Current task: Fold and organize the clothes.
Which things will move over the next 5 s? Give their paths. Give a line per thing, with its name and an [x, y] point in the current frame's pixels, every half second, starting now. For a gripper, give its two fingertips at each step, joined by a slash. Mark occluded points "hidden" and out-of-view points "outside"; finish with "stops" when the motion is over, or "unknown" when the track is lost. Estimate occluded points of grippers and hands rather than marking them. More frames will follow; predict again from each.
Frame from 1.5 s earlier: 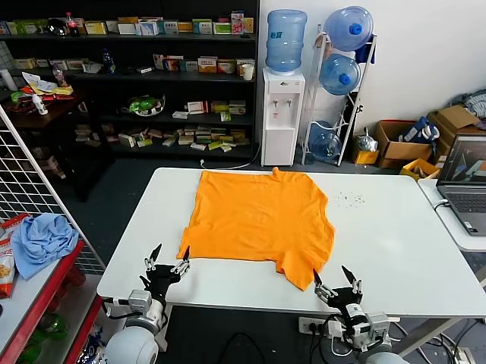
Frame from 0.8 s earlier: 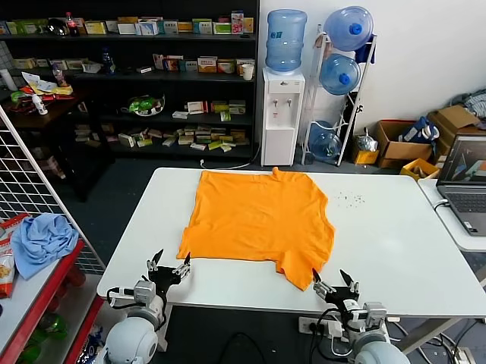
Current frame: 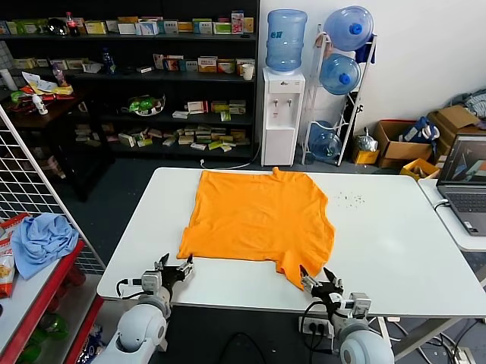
orange T-shirt: [261, 221] [261, 225] [261, 229] [262, 238] [267, 245] [267, 234] stops
robot's left gripper: [167, 255]/[191, 255] [178, 254]/[186, 254] [180, 256]/[181, 256] [175, 272]/[177, 272] [181, 270]/[183, 270] [187, 246]/[189, 247] [192, 242]/[193, 242] [188, 244]/[198, 247] [178, 251]/[204, 258] [181, 255]/[200, 259] [189, 261]/[192, 261]
robot's right gripper: [323, 270]/[302, 268] [316, 270]/[309, 269] [320, 275]/[318, 274] [340, 299]/[337, 299] [348, 285]/[346, 286] [348, 258]/[346, 259] [343, 240]/[341, 241] [349, 242]/[336, 245] [359, 262]/[332, 268] [353, 270]/[335, 273] [348, 275]/[345, 275]

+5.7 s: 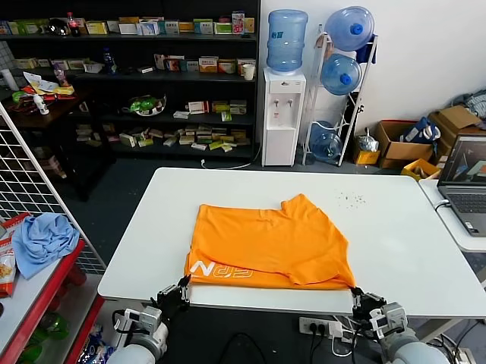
orange T-shirt: [270, 246] [270, 252] [270, 252] [270, 253] [270, 253] [270, 253] [270, 253] [270, 253] [270, 253] [269, 259] [268, 268]
robot's left gripper: [188, 273]/[190, 274] [184, 284]/[195, 287] [177, 259]/[204, 266] [192, 225]/[218, 231] [204, 208]/[228, 212] [197, 203]/[220, 206] [194, 208]/[214, 209] [199, 213]/[205, 213] [200, 214]/[202, 214] [195, 221]/[197, 221] [194, 245]/[195, 245]
robot's right gripper: [353, 290]/[351, 290] [359, 290]/[347, 294] [369, 259]/[340, 265] [364, 225]/[338, 227] [350, 209]/[327, 210] [333, 213]/[312, 213] [321, 215]/[309, 215] [317, 214]/[315, 214] [320, 208]/[318, 208] [334, 228]/[332, 229] [341, 265]/[339, 266]

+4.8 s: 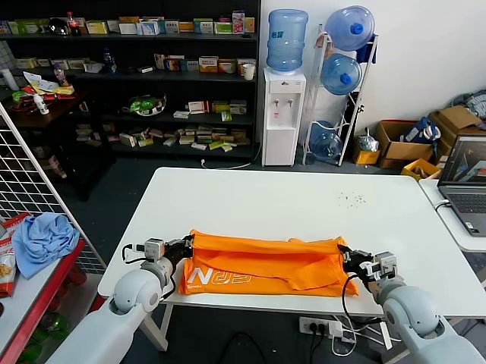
orange T-shirt: [268, 266] [268, 271] [268, 271] [268, 271] [270, 271] [243, 265] [208, 257] [206, 254] [220, 256] [225, 257] [226, 258]
robot's left gripper: [193, 234]/[194, 234] [192, 248]/[197, 249] [182, 253]/[202, 255] [184, 259]/[202, 260] [196, 263]/[199, 263] [176, 252]/[178, 252] [124, 231]/[126, 231] [160, 234]/[162, 234] [211, 243]/[214, 243] [243, 240]/[246, 240] [243, 250]/[263, 252]
robot's right gripper: [341, 249]/[339, 250] [346, 276]/[340, 278] [354, 276]/[332, 283] [358, 276]/[329, 286] [356, 277]/[327, 287] [353, 272]/[324, 282] [351, 263]/[322, 272] [351, 262]/[322, 270] [350, 261]/[321, 268] stops

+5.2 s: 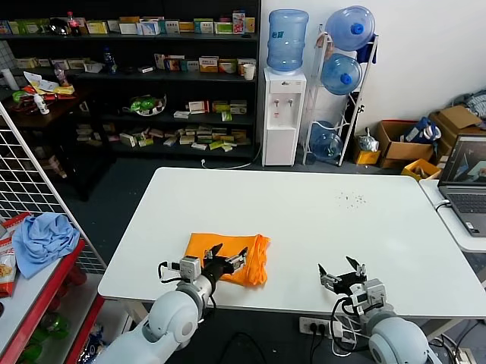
orange T-shirt: [226, 259] [226, 259] [226, 259] [227, 259] [224, 257] [184, 245] [129, 228] [103, 219] [114, 225] [133, 234] [172, 240]
robot's left gripper: [227, 247]/[252, 250] [189, 240]/[214, 243] [180, 249]/[203, 250] [190, 252]/[200, 253] [197, 254]/[199, 254] [161, 239]/[163, 239] [104, 214]/[107, 215] [62, 192]/[65, 194] [91, 206]/[93, 207] [145, 225]/[147, 226] [194, 235]/[196, 236]
robot's right gripper: [348, 259]/[320, 266] [347, 262]/[319, 269] [348, 264]/[320, 272] [348, 263]/[320, 271] [347, 262]/[319, 270] [343, 258]/[315, 267] [337, 256]/[309, 265] [334, 254]/[306, 264] [333, 259]/[305, 268] [335, 262]/[307, 271] [341, 264]/[313, 273]

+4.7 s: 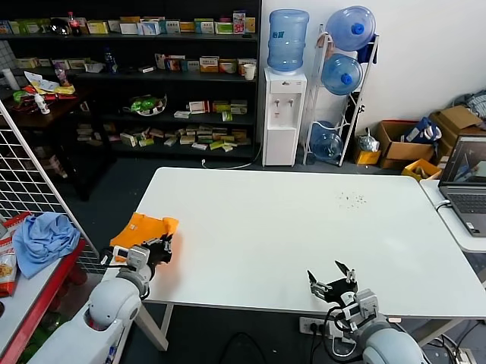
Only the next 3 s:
orange T-shirt: [144, 239] [191, 240] [235, 243] [248, 247] stops
robot's left gripper: [165, 232]/[167, 233] [215, 237]/[217, 237] [260, 237]/[263, 237] [252, 228]/[269, 229] [185, 235]/[213, 242] [169, 235]/[197, 244] [169, 237]/[198, 246]
robot's right gripper: [337, 264]/[309, 273] [344, 262]/[316, 271] [348, 260]/[320, 267] [352, 254]/[323, 260] [358, 249]/[328, 253] [372, 249]/[341, 252] [378, 251]/[346, 254]

